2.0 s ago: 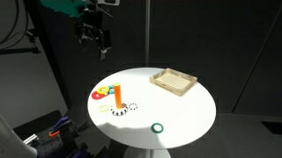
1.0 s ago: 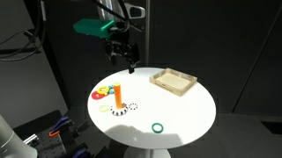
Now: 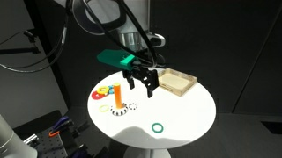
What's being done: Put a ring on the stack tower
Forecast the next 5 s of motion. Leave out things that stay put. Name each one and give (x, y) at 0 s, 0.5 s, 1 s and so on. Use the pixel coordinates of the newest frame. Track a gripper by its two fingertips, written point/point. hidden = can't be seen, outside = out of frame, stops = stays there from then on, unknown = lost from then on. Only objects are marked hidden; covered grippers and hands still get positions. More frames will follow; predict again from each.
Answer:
dark green ring: (157, 128) (157, 128) (157, 128) (157, 128) (157, 128) (157, 128) (157, 128) (157, 128) (157, 128) (160, 127) (162, 114)
gripper: (150, 97)/(133, 89) (150, 100)/(134, 91) (155, 111)/(140, 101) (157, 121)/(144, 110) (161, 126)/(149, 114) (163, 130)/(151, 119) (164, 133)/(153, 122) (167, 133)/(155, 123) (165, 132)/(153, 122) (166, 130)/(157, 123) (169, 118)/(160, 112)

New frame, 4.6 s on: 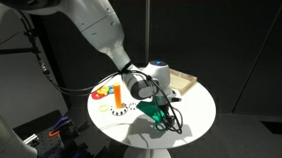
dark green ring: (161, 126) (162, 111) (155, 96) (143, 85) (134, 82) (130, 81) (130, 81) (131, 80) (130, 81) (126, 80) (121, 81)
gripper: (168, 130)/(158, 123) (169, 114)/(159, 108) (162, 97)/(152, 93) (150, 87)/(140, 83) (139, 84)/(130, 80) (135, 84)/(126, 79) (136, 83)/(127, 79) (137, 83)/(128, 78) (136, 83)/(127, 79) (132, 82)/(124, 78) (126, 83)/(118, 79)

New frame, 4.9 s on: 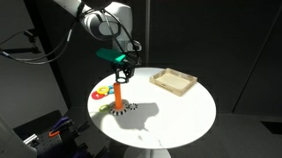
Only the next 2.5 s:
dark green ring: (122, 80) (118, 82) (115, 84) stops
gripper: (127, 82)/(118, 78) (123, 85)/(115, 80) (121, 87)/(112, 82) (120, 87)/(111, 83) (124, 86)/(114, 83) (123, 87)/(113, 84)

